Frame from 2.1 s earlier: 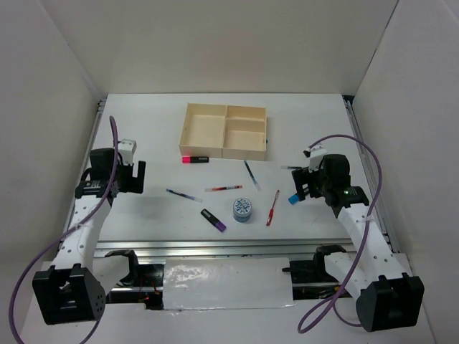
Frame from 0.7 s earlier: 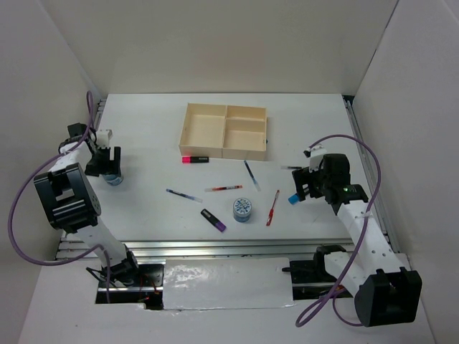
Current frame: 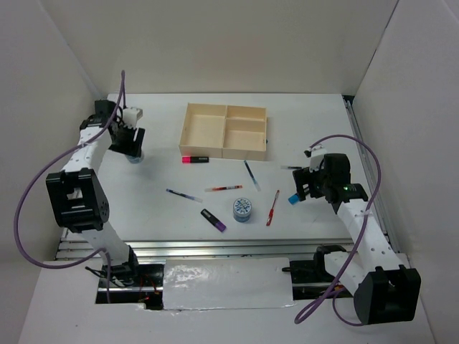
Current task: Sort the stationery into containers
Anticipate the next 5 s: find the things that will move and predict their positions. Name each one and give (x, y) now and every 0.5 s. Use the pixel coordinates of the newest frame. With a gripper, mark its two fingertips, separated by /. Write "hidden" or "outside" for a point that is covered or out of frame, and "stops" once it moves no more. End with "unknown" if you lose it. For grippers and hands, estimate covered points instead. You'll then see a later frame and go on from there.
blue round jar: (133, 153) (199, 109) (230, 124) (239, 128) hidden hidden (237, 132) stops
robot's left gripper: (123, 151)/(139, 155) (187, 101)/(202, 111) (223, 120)/(236, 129) (228, 125)/(240, 134) (227, 123)/(240, 132) (227, 125)/(239, 134) (220, 93)/(238, 105) (217, 181)/(226, 198) (234, 198)/(239, 219) (236, 199)/(241, 217) (240, 196)/(245, 214)
robot's right gripper: (298, 190)/(321, 183) (299, 191)/(321, 184) (299, 192)/(321, 185) (301, 192)/(324, 186) (304, 192)/(326, 187) stops

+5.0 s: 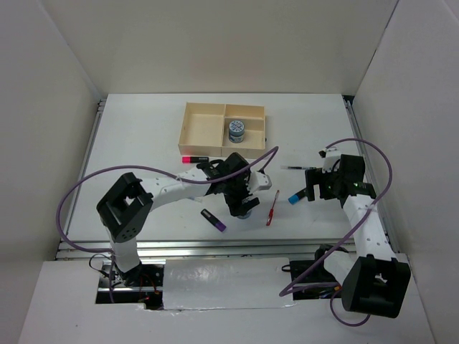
blue round jar: (242, 208) (243, 165) (245, 128) (247, 138) (250, 140) stops
blue-capped black highlighter: (301, 196) (301, 196) (301, 196) (301, 196) (301, 196) (301, 196) (301, 196) hidden (307, 198) (279, 178) (262, 166)
robot's left gripper: (239, 195)/(245, 214) (240, 183)/(246, 198) (238, 115)/(250, 128) (240, 131)/(250, 142) (244, 134)/(255, 145) (242, 126)/(256, 140) (206, 114)/(224, 132) (185, 150)/(202, 164) (186, 151)/(203, 164) (182, 153)/(199, 165) (173, 147)/(192, 159)
robot's right gripper: (307, 193)/(329, 189) (306, 194)/(329, 190) (307, 194)/(330, 190) (309, 194)/(331, 191) (308, 194)/(331, 191) (317, 178)/(336, 166) (299, 213)/(304, 196) (295, 208)/(297, 193) (296, 201)/(295, 196) (277, 174)/(279, 169) (277, 104)/(277, 104)

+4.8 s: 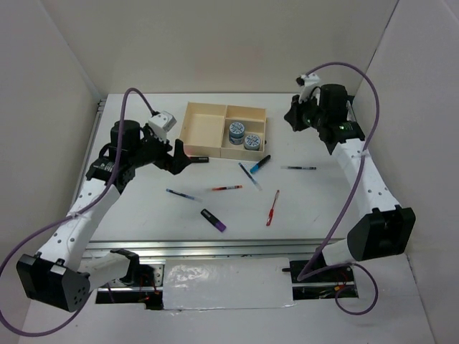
blue-capped black highlighter: (260, 164) (265, 170) (265, 170) (266, 170) (268, 168) hidden hidden hidden hidden hidden (251, 119)
robot's left gripper: (173, 148)/(192, 160) (175, 154)/(192, 165) (171, 159)/(190, 167) (169, 159)/(188, 167) (168, 159)/(187, 167) (171, 160)/(188, 171) (175, 157)/(191, 167) (170, 162)/(186, 170) (170, 164)/(185, 171) (170, 164)/(183, 175) (200, 193)/(196, 212)
robot's right gripper: (284, 117)/(284, 117) (269, 136)/(278, 132) (265, 161)/(278, 163) (261, 171)/(272, 175) (267, 171)/(272, 173) (276, 134)/(282, 133) (262, 126)/(263, 120) (257, 112)/(258, 106) (253, 116)/(254, 110) (253, 114)/(254, 106) (286, 101)/(297, 90)

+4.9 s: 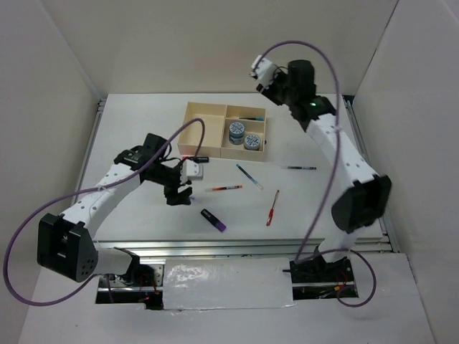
robot's left gripper: (191, 184)/(191, 203) (215, 212)/(207, 226) (218, 216)/(214, 223) (234, 129)/(233, 137) (234, 105)/(236, 112) (242, 99)/(244, 106) (243, 105)/(244, 112) (243, 105)/(245, 114) (239, 106)/(243, 116) (164, 103)/(171, 110) (175, 154)/(180, 156)
robot's right gripper: (270, 90)/(276, 81) (290, 167)/(302, 159) (297, 168)/(310, 160) (293, 178)/(305, 172) (292, 180)/(304, 176) (291, 182)/(303, 178) (290, 182)/(302, 179) (290, 182)/(302, 179) (290, 182)/(302, 179) (287, 181)/(299, 178) (284, 182)/(295, 178)

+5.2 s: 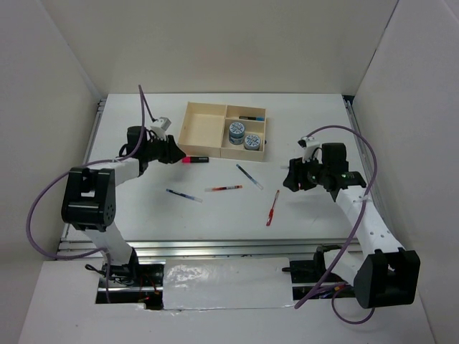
pink-capped black highlighter: (195, 160) (195, 160) (197, 162) (199, 165) (201, 168) (201, 167) (200, 168) (206, 157) (214, 138) (221, 134) (227, 122)
robot's left gripper: (180, 153)/(185, 154) (181, 150)/(187, 150) (183, 157)/(189, 156) (190, 171)/(195, 170) (186, 164)/(197, 166) (191, 174)/(201, 178) (196, 170)/(202, 172) (201, 157)/(207, 159) (210, 144)/(217, 146) (215, 145)/(221, 147) (201, 142)/(220, 146)
robot's right gripper: (283, 183)/(295, 180) (283, 184)/(294, 180) (283, 184)/(294, 180) (283, 183)/(294, 180) (284, 182)/(295, 178) (283, 182)/(295, 178) (281, 180)/(296, 176) (274, 160)/(287, 158) (230, 134)/(243, 136) (218, 130)/(225, 131) (224, 121)/(225, 121)

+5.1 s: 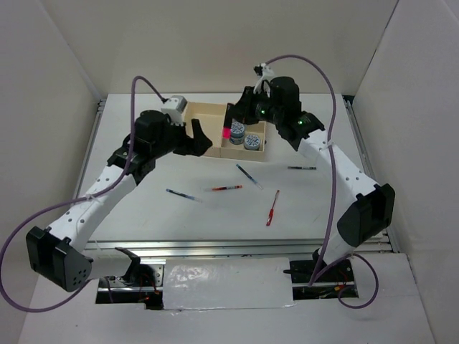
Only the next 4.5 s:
pink-capped black highlighter: (228, 120) (243, 107) hidden hidden hidden (242, 118) stops
dark blue pen: (184, 195) (184, 195) (184, 195) (184, 195) (184, 195) (184, 195) (184, 195) (184, 186) (189, 150) (199, 125)
robot's left gripper: (191, 138)/(212, 142) (164, 144)/(184, 147) (162, 152)/(181, 155) (158, 155)/(175, 161) (163, 163)/(169, 174) (183, 184)/(182, 198) (190, 187)/(188, 198) (188, 195)/(188, 199) (191, 127)/(192, 129) (203, 123)/(204, 125)
robot's right gripper: (228, 113)/(229, 113) (236, 107)/(237, 106) (241, 102)/(242, 100) (242, 109)/(243, 105) (242, 112)/(245, 105) (281, 106)/(289, 101) (290, 136)/(298, 132) (290, 136)/(298, 132) (289, 137)/(297, 133) (291, 142)/(299, 138)

